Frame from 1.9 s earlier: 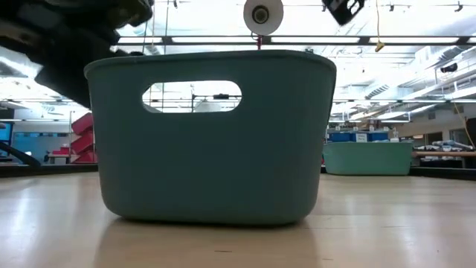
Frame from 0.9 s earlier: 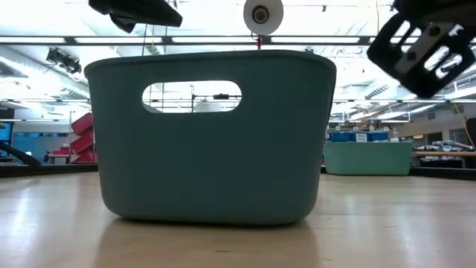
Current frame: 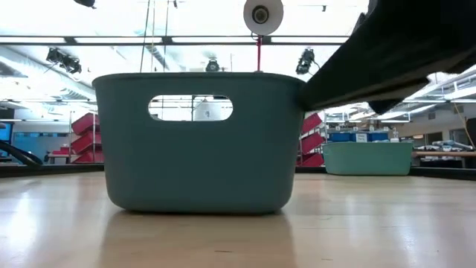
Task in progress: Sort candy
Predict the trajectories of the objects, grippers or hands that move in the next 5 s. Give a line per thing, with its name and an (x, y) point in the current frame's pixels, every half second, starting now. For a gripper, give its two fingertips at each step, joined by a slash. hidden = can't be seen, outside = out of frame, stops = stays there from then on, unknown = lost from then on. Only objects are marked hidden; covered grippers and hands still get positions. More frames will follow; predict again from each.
dark green plastic basket: (199, 142) (183, 144) (158, 146) (137, 147) (127, 147) (127, 147) (127, 147) (97, 138) (72, 131) (68, 138) (63, 144)
robot's left gripper: outside (100, 5)/(100, 5) (69, 42)/(69, 42) (41, 28)/(41, 28) outside (43, 40)/(43, 40) (80, 82)/(80, 82) (43, 124)/(43, 124) outside outside outside
robot's right gripper: (307, 103)/(307, 103) (276, 127)/(276, 127) (243, 135)/(243, 135) (220, 130)/(220, 130) (210, 120)/(210, 120) (231, 134)/(231, 134) (225, 127)/(225, 127) (231, 134)/(231, 134) (225, 127)/(225, 127) (220, 120)/(220, 120) (191, 128)/(191, 128)

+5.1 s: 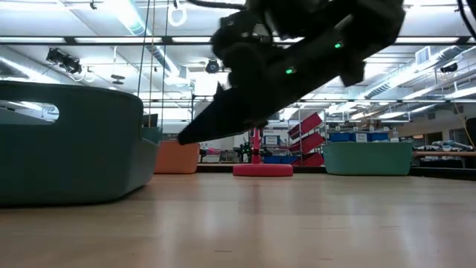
dark green plastic basket: (63, 144) (57, 144) (46, 144) (39, 144) stops
robot's left gripper: outside outside outside outside (91, 38)/(91, 38) (42, 105)/(42, 105) (2, 107)/(2, 107) (64, 92)/(64, 92) (71, 126)/(71, 126) (35, 131)/(35, 131) (19, 129)/(19, 129)
robot's right gripper: (183, 140)/(183, 140) (149, 149)/(149, 149) (138, 143)/(138, 143) (153, 139)/(153, 139) (223, 97)/(223, 97) (253, 94)/(253, 94) (252, 94)/(252, 94) (252, 94)/(252, 94) (252, 94)/(252, 94) (251, 93)/(251, 93) (248, 91)/(248, 91)

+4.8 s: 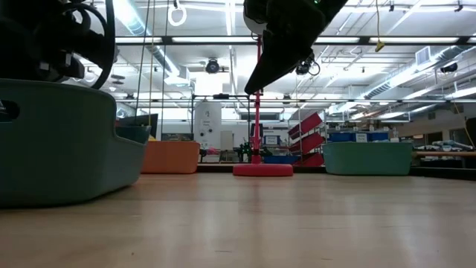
dark green plastic basket: (39, 144) (35, 145) (29, 146) (28, 146) (28, 146) (28, 146) (21, 148) (14, 150) (12, 151) stops
robot's left gripper: (26, 130)/(26, 130) (4, 126)/(4, 126) outside outside outside outside outside outside outside outside outside
robot's right gripper: (249, 92)/(249, 92) (248, 91)/(248, 91) (245, 89)/(245, 89) (246, 88)/(246, 88) (245, 86)/(245, 86) (244, 86)/(244, 86) (244, 86)/(244, 86) (244, 85)/(244, 85) (238, 82)/(238, 82) (210, 74)/(210, 74) (182, 69)/(182, 69)

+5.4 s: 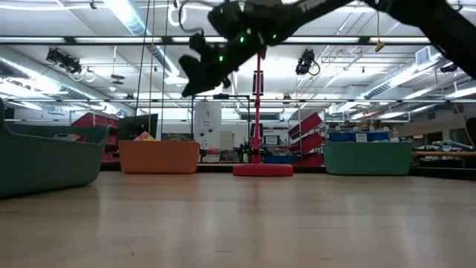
robot's left gripper: outside outside (29, 5)/(29, 5) (30, 3)/(30, 3) (30, 2)/(30, 2) (30, 2)/(30, 2) (31, 1)/(31, 1) outside stops
robot's right gripper: (183, 92)/(183, 92) (190, 128)/(190, 128) (191, 136)/(191, 136) (189, 139)/(189, 139) (189, 140)/(189, 140) (185, 138)/(185, 138) (183, 108)/(183, 108) (172, 116)/(172, 116) (182, 138)/(182, 138) (183, 139)/(183, 139) (172, 136)/(172, 136)

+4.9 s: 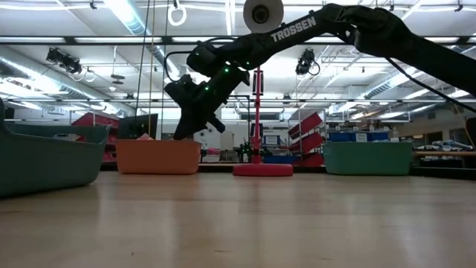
robot's right gripper: (175, 136)/(175, 136) (191, 123)/(191, 123) (201, 136)/(201, 136) (199, 138)/(199, 138) (201, 139)/(201, 139) (192, 137)/(192, 137) (179, 131)/(179, 131) (181, 138)/(181, 138) (173, 137)/(173, 137) (175, 140)/(175, 140) (165, 135)/(165, 135)

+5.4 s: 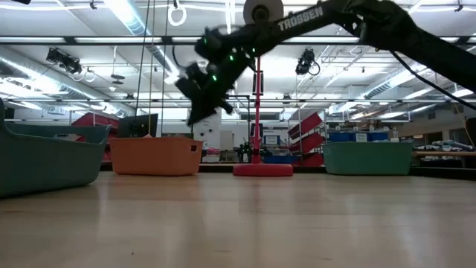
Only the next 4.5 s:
orange plastic basket: (155, 156) (151, 156) (147, 156) (147, 156) (147, 156) (147, 156) (147, 154) (147, 149) (155, 156) (156, 156)
robot's right gripper: (184, 119)/(184, 119) (200, 139)/(200, 139) (191, 136)/(191, 136) (175, 121)/(175, 121) (177, 134)/(177, 134) (169, 127)/(169, 127) (177, 140)/(177, 140) (185, 146)/(185, 146) (192, 140)/(192, 140) (194, 137)/(194, 137)

